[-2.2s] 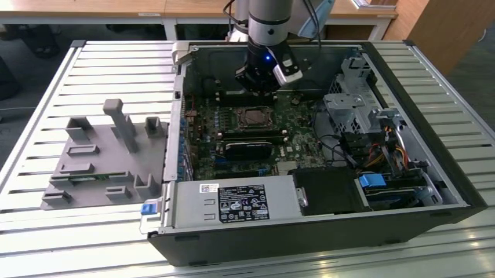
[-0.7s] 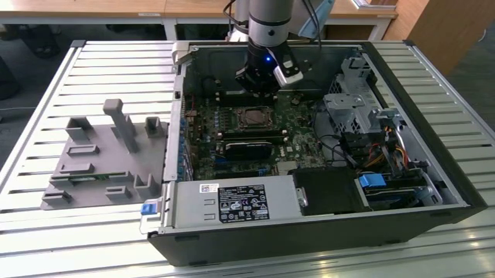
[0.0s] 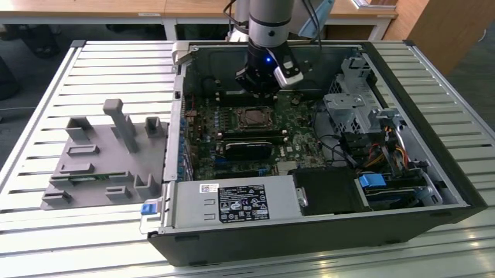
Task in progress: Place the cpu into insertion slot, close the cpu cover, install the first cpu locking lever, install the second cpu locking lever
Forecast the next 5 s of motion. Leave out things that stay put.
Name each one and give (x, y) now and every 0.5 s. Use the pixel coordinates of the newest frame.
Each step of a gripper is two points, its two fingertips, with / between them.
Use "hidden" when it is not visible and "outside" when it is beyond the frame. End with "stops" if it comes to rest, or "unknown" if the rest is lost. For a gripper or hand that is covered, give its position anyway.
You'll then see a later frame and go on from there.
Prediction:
gripper: (260, 108)/(260, 108) (260, 109)/(260, 109) (261, 108)/(260, 108) (261, 105)/(261, 105) (262, 108)/(262, 108) (262, 113)/(262, 113) (263, 116)/(263, 116) (263, 118)/(263, 118) (264, 119)/(263, 119) stops

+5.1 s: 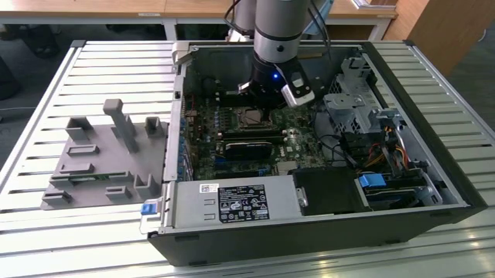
gripper: (265, 123)/(264, 123) (265, 125)/(265, 125) (261, 125)/(261, 125) (257, 125)/(256, 125) (257, 126)/(256, 126) (256, 127)/(256, 127) (253, 127)/(253, 127) (252, 129)/(252, 129) (251, 130)/(251, 130) (250, 131)/(249, 131) (247, 131)/(247, 131)

